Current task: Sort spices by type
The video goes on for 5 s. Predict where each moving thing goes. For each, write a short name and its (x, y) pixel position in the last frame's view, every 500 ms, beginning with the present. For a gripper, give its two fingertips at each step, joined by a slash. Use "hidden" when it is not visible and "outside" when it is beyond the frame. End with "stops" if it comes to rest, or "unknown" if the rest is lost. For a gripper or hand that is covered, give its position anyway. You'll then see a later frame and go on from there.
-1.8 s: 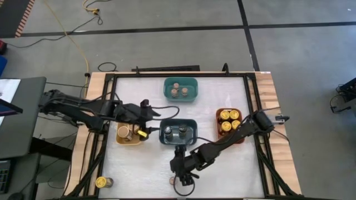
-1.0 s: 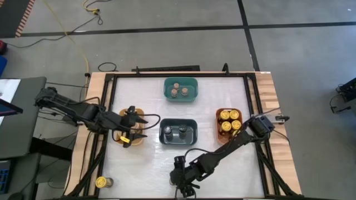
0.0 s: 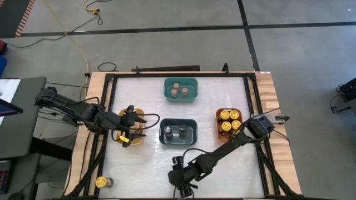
robot's right gripper: (174, 186)/(172, 176) (173, 183)/(172, 177) (172, 181)/(171, 174) (173, 173)/(173, 166) (172, 167)/(172, 161) (171, 165)/(171, 158) (171, 167)/(171, 157) (170, 171)/(170, 157) (169, 172)/(170, 158) (171, 171)/(171, 157) (171, 170)/(171, 157)

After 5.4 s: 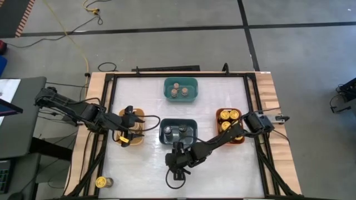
small spice jar with copper-pink lid: hidden hidden (165, 153) (186, 109) (184, 87) (184, 85) (186, 87) stops
robot's left gripper: (145, 123)/(144, 135) (145, 123)/(144, 135) (144, 123)/(144, 135) (143, 121)/(144, 133) (143, 106)/(146, 117) (142, 102)/(147, 112) stops
robot's right gripper: (170, 168)/(171, 159) (170, 167)/(170, 160) (164, 156)/(165, 148) (184, 111)/(188, 105) (181, 89)/(184, 84) (183, 86)/(186, 81) (183, 87)/(186, 82) (182, 89)/(185, 84) (183, 89)/(186, 83) (185, 90)/(188, 84) (185, 81)/(189, 75)

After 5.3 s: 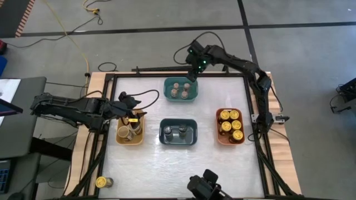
robot's left gripper: (142, 102)/(147, 112) (141, 101)/(147, 112) (142, 106)/(147, 117) (138, 116)/(142, 127) (137, 128)/(141, 140) (134, 152)/(131, 169) (125, 159)/(126, 175) (113, 164)/(115, 180) (107, 174)/(107, 191) (104, 174)/(102, 191) (100, 173)/(99, 189)
robot's right gripper: (189, 77)/(193, 72) (188, 79)/(192, 74) (185, 85)/(190, 80) (195, 119)/(201, 113) (209, 144)/(215, 138) (214, 146)/(219, 139) (212, 142)/(217, 134) (210, 137)/(215, 130) stops

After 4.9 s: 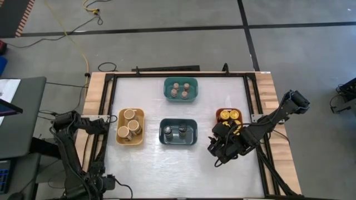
spice jar with yellow lid: hidden hidden hidden hidden hidden hidden hidden (162, 115) (170, 111) (170, 114) (170, 118)
robot's left gripper: (100, 174)/(99, 190) (101, 173)/(100, 188) (100, 177)/(98, 188) (98, 177)/(98, 187) (117, 161)/(118, 171) (140, 132)/(140, 141) (149, 123)/(148, 132) (156, 104)/(158, 112) (161, 105)/(164, 114) (161, 108)/(164, 116) (162, 112)/(164, 120)
robot's right gripper: (209, 137)/(214, 130) (208, 137)/(214, 130) (208, 137)/(214, 130) (208, 138)/(213, 131) (205, 139)/(211, 132) (203, 138)/(209, 132) (200, 134)/(206, 128) (198, 122)/(204, 115) (196, 123)/(200, 115) (183, 120)/(186, 111) (169, 122)/(171, 113)

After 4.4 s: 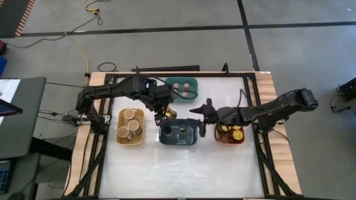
spice jar with yellow lid: (170, 113) (170, 117) (171, 120) (172, 120) (172, 118) (172, 117) (172, 117) (173, 114) (175, 113) (177, 112) (181, 112)
robot's left gripper: (161, 107)/(164, 115) (162, 111)/(164, 119) (163, 114)/(165, 123) (165, 113)/(166, 122) (166, 112)/(167, 121) (166, 112)/(169, 122) (167, 110)/(169, 120) (167, 108)/(169, 117) (168, 104)/(170, 113) (176, 105)/(178, 114) (180, 106)/(182, 115)
robot's right gripper: (187, 119)/(189, 111) (170, 122)/(172, 112) (167, 122)/(169, 113) (167, 124)/(169, 115) (168, 123)/(169, 117) (167, 124)/(169, 116) (166, 121)/(168, 113) (170, 120)/(171, 112) (202, 117)/(204, 110) (212, 123)/(215, 118) (202, 119)/(208, 109)

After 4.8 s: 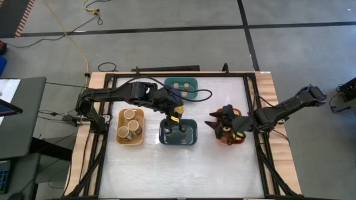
spice jar with yellow lid: (179, 112) (184, 112) (188, 112) (189, 111) stops
robot's left gripper: (179, 106)/(180, 114) (185, 107)/(186, 116) (189, 107)/(190, 116) (189, 106)/(190, 116) (189, 106)/(191, 116) (189, 106)/(191, 118) (188, 104)/(191, 117) stops
robot's right gripper: (205, 122)/(209, 114) (200, 120)/(204, 108) (193, 122)/(197, 108) (185, 120)/(188, 108) (185, 118)/(188, 110) stops

